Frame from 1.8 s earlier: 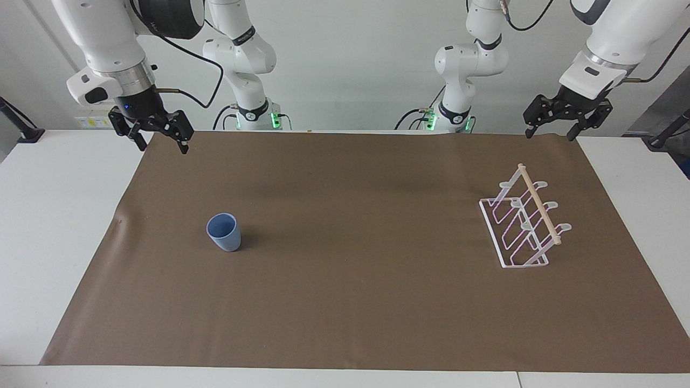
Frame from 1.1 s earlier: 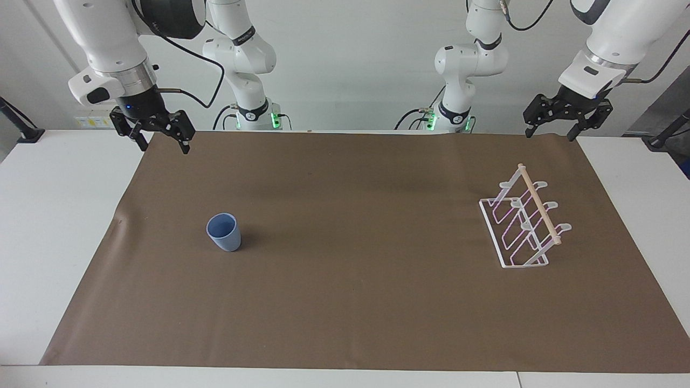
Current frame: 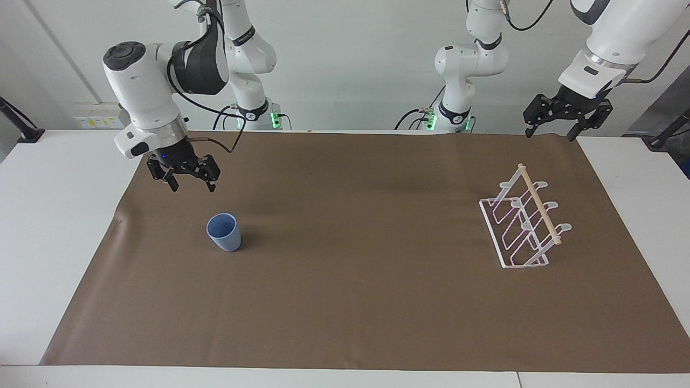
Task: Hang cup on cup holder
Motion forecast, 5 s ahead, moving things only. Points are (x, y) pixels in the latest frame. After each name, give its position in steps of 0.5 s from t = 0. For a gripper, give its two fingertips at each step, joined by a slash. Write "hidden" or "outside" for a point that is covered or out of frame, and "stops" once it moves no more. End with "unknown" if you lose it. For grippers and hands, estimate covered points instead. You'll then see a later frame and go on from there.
blue plastic cup: (224, 232) (224, 232) (224, 232) (224, 232) (223, 230) (223, 229) (225, 226) (245, 215) (291, 193) (335, 164) (376, 145)
robot's left gripper: (531, 134)/(571, 136) (531, 134)/(571, 136) (531, 134)/(571, 136) (531, 134)/(571, 136) (531, 134)/(571, 136) (531, 134)/(571, 136) (529, 134)/(568, 136) (507, 132)/(541, 132) (488, 129)/(509, 124) (477, 134)/(481, 123) (481, 143)/(467, 124)
robot's right gripper: (177, 188)/(212, 189) (187, 214)/(219, 215) (187, 223)/(218, 224) (192, 225)/(222, 226) (199, 227)/(218, 228) (209, 228)/(211, 228) (208, 224)/(209, 224) (228, 217)/(229, 217) (278, 202)/(280, 201) (322, 172)/(324, 170) (361, 154)/(362, 152)

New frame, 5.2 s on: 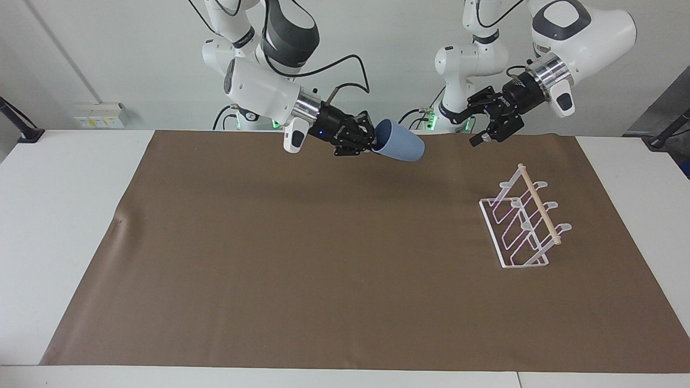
blue plastic cup: (398, 141) (426, 133) stops
robot's left gripper: (472, 143)/(458, 121) (455, 143)/(441, 118) (455, 149)/(441, 124) (450, 146)/(438, 121) (446, 145)/(435, 120) (444, 145)/(432, 121) (443, 146)/(432, 123) (442, 147)/(432, 124) (442, 148)/(433, 129) stops
robot's right gripper: (382, 151)/(383, 149) (410, 141)/(411, 140) stops

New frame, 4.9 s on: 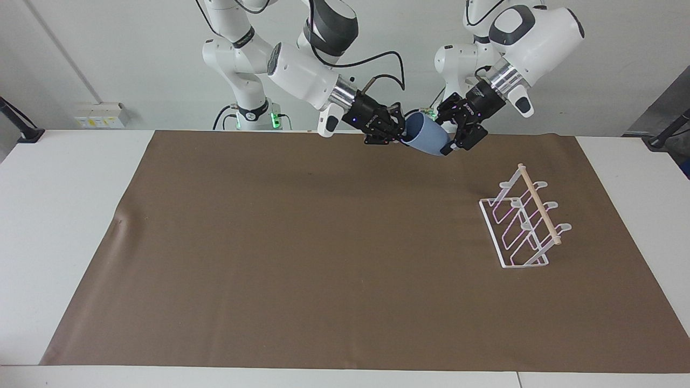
blue plastic cup: (426, 134) (425, 135) (426, 136) (430, 140) (455, 153) (484, 153) (511, 158) (534, 186) (549, 213) (549, 222) (546, 225)
robot's left gripper: (444, 153)/(432, 131) (441, 152)/(431, 135) (442, 152)/(432, 135) (445, 154)/(436, 138) (471, 164)/(466, 150) (497, 166)/(500, 151) (519, 161)/(526, 146) (547, 195)/(559, 180) (558, 221)/(573, 205) (556, 231)/(572, 214) (552, 234)/(568, 218)
robot's right gripper: (411, 143)/(412, 141) (410, 143)/(411, 142) (410, 143)/(412, 142) (401, 147)/(420, 132) (396, 147)/(420, 128) (378, 159)/(404, 137) (338, 182)/(369, 158) (302, 197)/(336, 178) (267, 195)/(300, 177) (212, 183)/(250, 167) (179, 168)/(220, 159)

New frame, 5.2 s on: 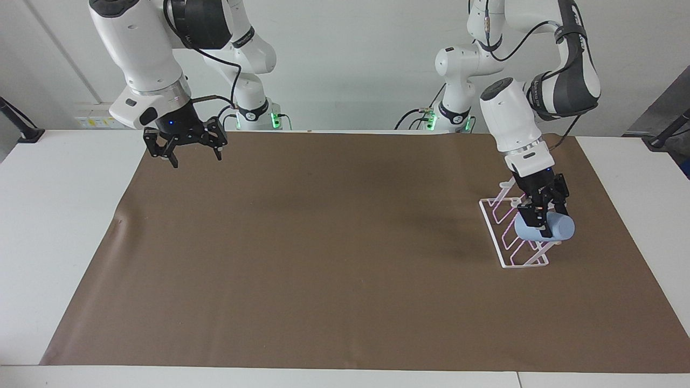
blue plastic cup: (544, 226) (540, 227) (534, 226) (519, 238) stops
robot's left gripper: (551, 235)/(566, 218) (546, 235)/(561, 218) (541, 234)/(555, 218) (534, 235)/(553, 215) (536, 238)/(552, 219) (544, 236)/(558, 217) (540, 207)/(566, 190) (519, 167)/(552, 159) (527, 148)/(565, 146) (527, 145)/(564, 143) (530, 136)/(567, 134)

